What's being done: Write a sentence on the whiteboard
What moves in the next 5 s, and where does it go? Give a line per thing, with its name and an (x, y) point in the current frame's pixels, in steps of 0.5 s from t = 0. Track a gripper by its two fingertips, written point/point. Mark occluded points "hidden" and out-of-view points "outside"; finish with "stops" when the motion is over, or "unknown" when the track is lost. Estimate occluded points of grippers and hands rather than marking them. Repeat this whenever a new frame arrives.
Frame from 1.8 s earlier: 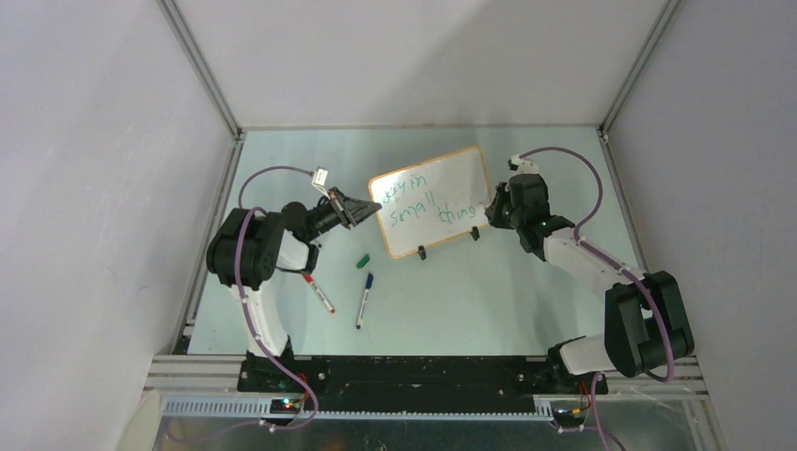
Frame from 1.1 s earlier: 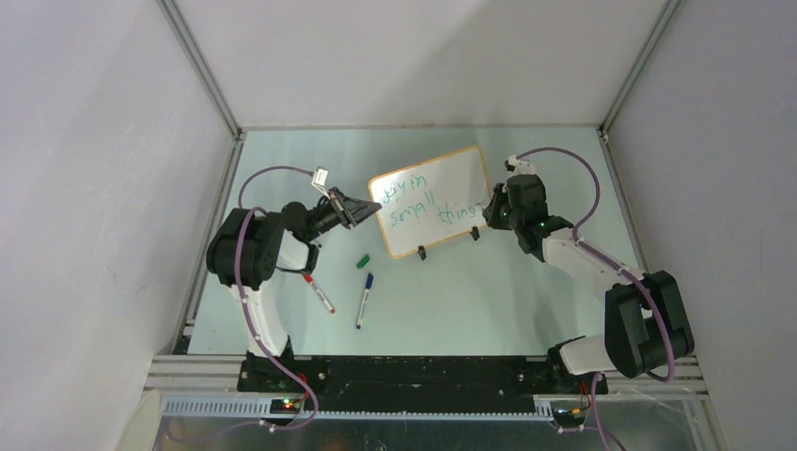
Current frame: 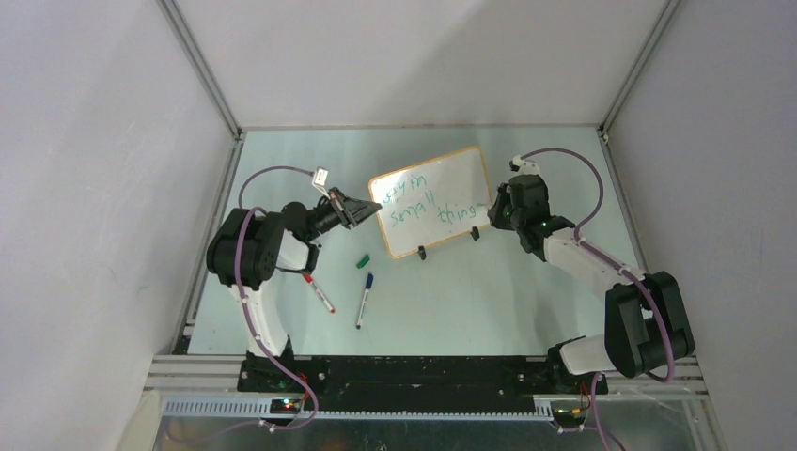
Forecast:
green marker with white barrel: (496, 213) (493, 220) (493, 217) (496, 228) (497, 231) (499, 231) (500, 231) (500, 232) (490, 236) (478, 241) (452, 254)
green marker cap: (364, 260) (364, 260) (364, 260) (364, 260) (364, 260) (364, 260) (364, 260) hidden hidden hidden (351, 244)
robot's left gripper: (380, 204)/(380, 204) (380, 204)/(380, 204) (379, 206)/(380, 206) (351, 211)/(358, 213) (310, 233)/(338, 228) (297, 261)/(322, 246) (337, 253)/(362, 256) (346, 257)/(367, 261) (361, 257)/(368, 259) (358, 264)/(358, 264) (347, 234)/(347, 234)
robot's right gripper: (492, 213)/(494, 213) (489, 221)/(491, 222) (488, 216)/(490, 216) (491, 223)/(493, 223) (493, 226)/(495, 226) (496, 227)/(498, 227) (496, 226)/(498, 226) (496, 226)/(497, 226) (495, 227)/(497, 227) (494, 227)/(496, 227) (448, 253)/(450, 252)

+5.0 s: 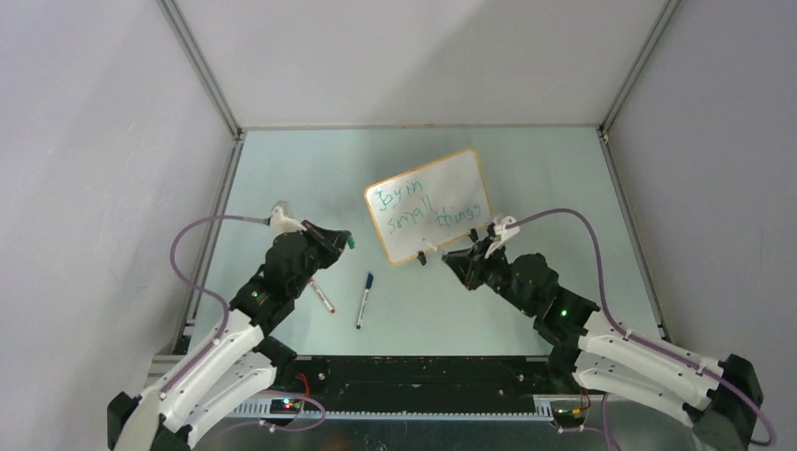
green marker with white barrel: (446, 258) (403, 266) (380, 267) (376, 264) (374, 262) (371, 262) stops
robot's right gripper: (445, 255)/(446, 254) (399, 271)/(401, 269) (380, 266)/(382, 265) (377, 266)/(379, 265) (375, 263)/(377, 262) (373, 261)/(375, 259) stops

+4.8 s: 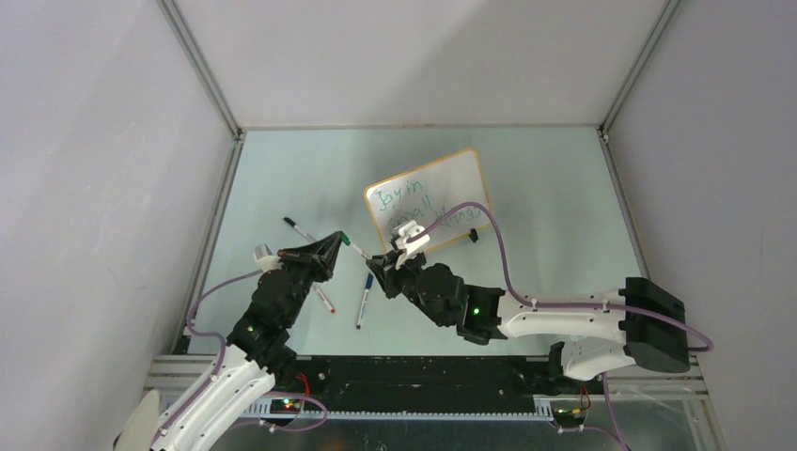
green marker with white barrel: (367, 260) (367, 260) (367, 260) (367, 260) (380, 272) (408, 298) (405, 288) (394, 263) (366, 278) stops
green marker cap: (345, 239) (346, 239) (346, 238) (346, 239) (347, 246) (347, 261) (342, 262) (335, 253) stops
robot's left gripper: (340, 234)/(340, 234) (339, 233)/(339, 233) (342, 234)/(342, 234) (344, 235)/(344, 235) (342, 236)/(342, 236) (344, 259)/(344, 259) (337, 266)/(337, 266) (329, 248)/(329, 248) stops
robot's right gripper: (369, 259)/(371, 258) (369, 259)/(371, 257) (369, 258)/(371, 257) (369, 258)/(371, 256) (373, 260)/(375, 259) (415, 300)/(417, 299) (406, 292)/(408, 291) (393, 263)/(394, 262) (365, 280)/(366, 279) stops

